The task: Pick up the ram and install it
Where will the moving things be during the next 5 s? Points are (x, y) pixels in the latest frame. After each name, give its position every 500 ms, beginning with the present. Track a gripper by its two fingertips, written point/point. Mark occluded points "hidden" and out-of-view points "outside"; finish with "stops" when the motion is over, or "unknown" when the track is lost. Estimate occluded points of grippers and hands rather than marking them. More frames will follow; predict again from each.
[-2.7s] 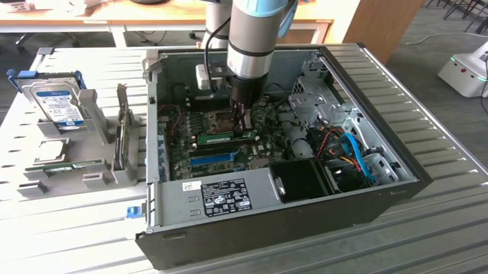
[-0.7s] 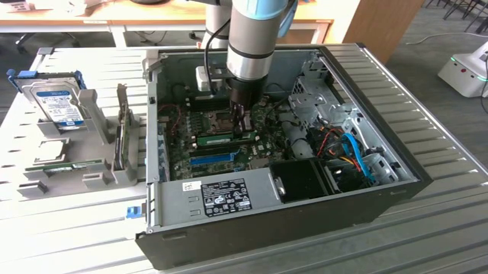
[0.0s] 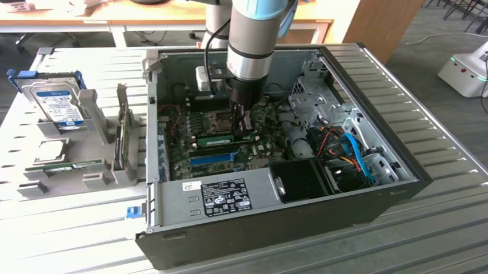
black robot gripper: (238, 140)/(237, 133) (238, 141)/(237, 133) (238, 140)/(237, 132) (239, 140)/(237, 131) (239, 138)/(237, 129) (239, 137)/(238, 127) (240, 135)/(238, 125) (240, 133)/(239, 123) (241, 131)/(239, 121) (241, 128)/(240, 119) (242, 125)/(241, 116)

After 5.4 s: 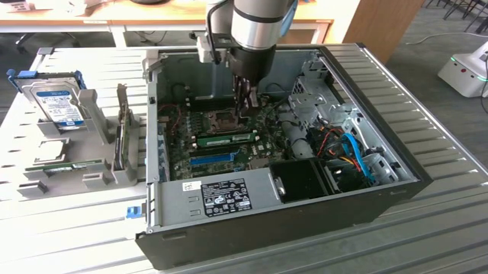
black robot gripper: (243, 123)/(242, 114) (244, 120)/(242, 111) (244, 117)/(243, 108) (245, 114)/(243, 105) (245, 111)/(244, 102) (246, 108)/(244, 99) (246, 106)/(244, 97) (246, 104)/(245, 94) (246, 102)/(245, 92) stops

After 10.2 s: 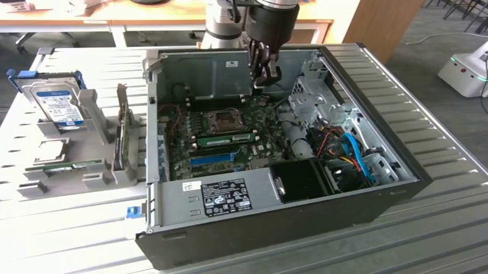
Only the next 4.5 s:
black robot gripper: (258, 95)/(257, 91) (259, 95)/(258, 91) (260, 95)/(259, 91) (260, 95)/(259, 91) (259, 97)/(259, 93) (258, 100)/(258, 97) (258, 104)/(257, 100) (257, 107)/(257, 103) (257, 110)/(256, 106) (256, 113)/(255, 109)

